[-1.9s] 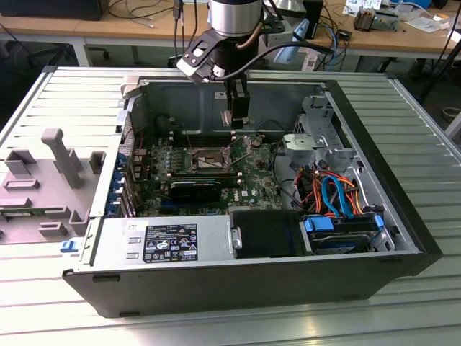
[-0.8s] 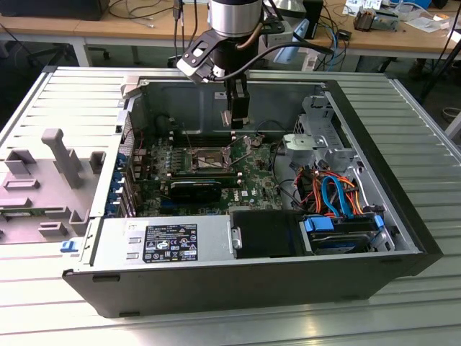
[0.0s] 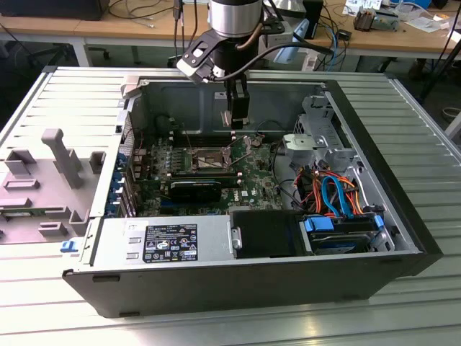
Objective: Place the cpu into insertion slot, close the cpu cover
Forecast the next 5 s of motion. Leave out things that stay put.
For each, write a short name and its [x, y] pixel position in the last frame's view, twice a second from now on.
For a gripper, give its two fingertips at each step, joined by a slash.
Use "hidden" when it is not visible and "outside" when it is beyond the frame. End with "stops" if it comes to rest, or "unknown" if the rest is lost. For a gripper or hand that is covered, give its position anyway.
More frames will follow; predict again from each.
silver CPU chip: [235, 119] [235, 119] [234, 119] [234, 120] [234, 120] [233, 120] [230, 121] [229, 122] [228, 124] stops
gripper: [237, 127]/[233, 113] [236, 128]/[233, 113] [236, 128]/[233, 113] [236, 128]/[233, 114] [236, 128]/[233, 114] [236, 128]/[233, 114] [232, 130]/[229, 115] [230, 132]/[228, 117] [229, 133]/[227, 119] stops

